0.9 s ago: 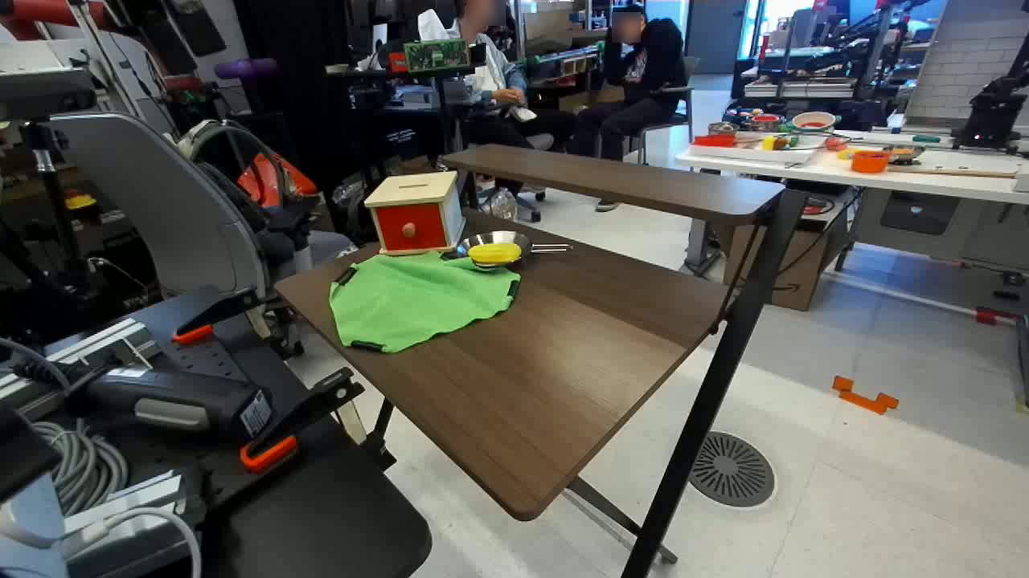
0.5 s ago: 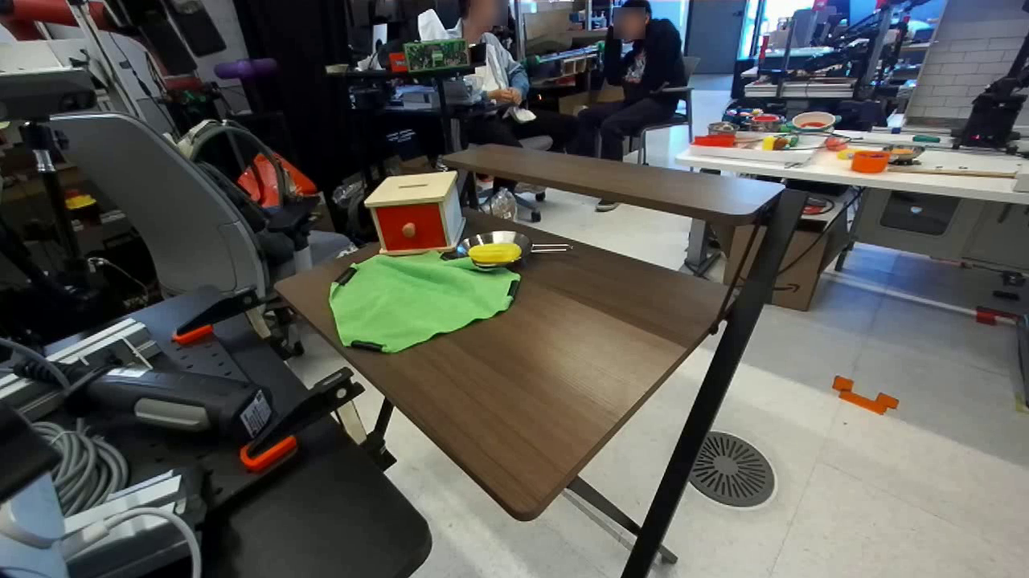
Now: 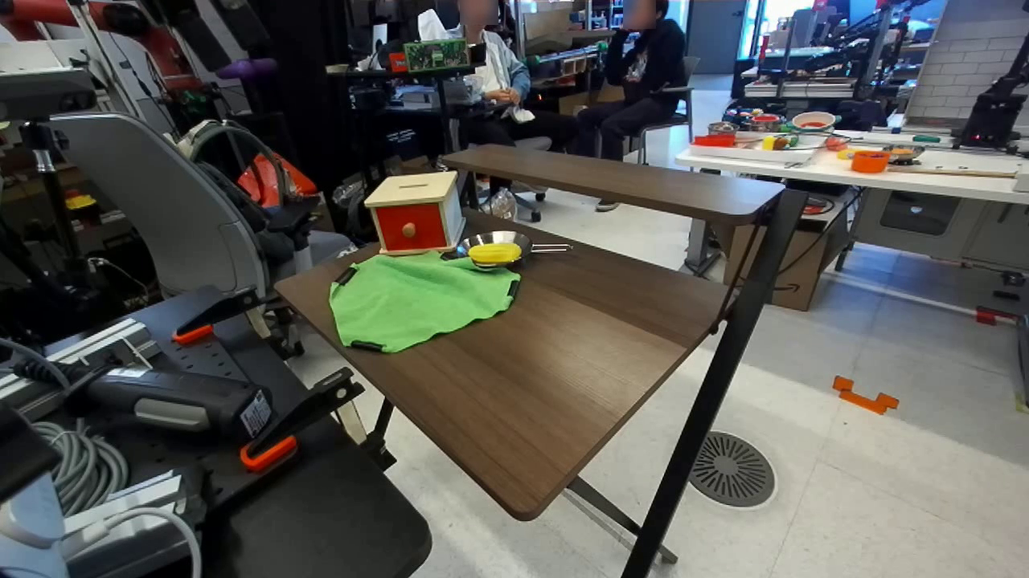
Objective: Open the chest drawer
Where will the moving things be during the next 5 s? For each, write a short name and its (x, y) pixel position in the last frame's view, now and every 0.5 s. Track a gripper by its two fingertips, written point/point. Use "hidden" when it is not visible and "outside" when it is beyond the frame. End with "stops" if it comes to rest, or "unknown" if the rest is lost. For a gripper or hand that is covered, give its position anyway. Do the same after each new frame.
gripper: (257, 42)/(224, 64) (367, 100)/(317, 114) (381, 135)/(330, 140) (405, 154)/(351, 155) (414, 191)/(359, 191) (418, 204)/(366, 208) (418, 203)/(372, 207) (421, 218)/(379, 218) (431, 226)/(388, 230) (434, 230)/(405, 234) (420, 234)/(407, 235)

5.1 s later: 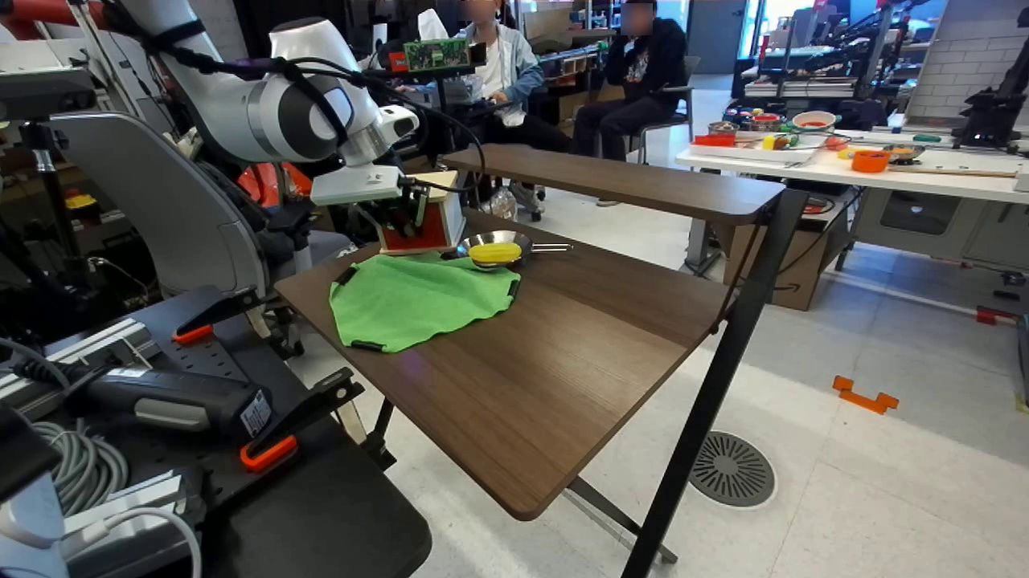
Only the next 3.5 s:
gripper: (420, 234)/(407, 235) (419, 236)/(406, 237) (417, 239)/(404, 240) (414, 245)/(401, 246) (411, 252)/(398, 253) (410, 256)/(396, 256) (426, 258)/(393, 259) (441, 234)/(394, 237)

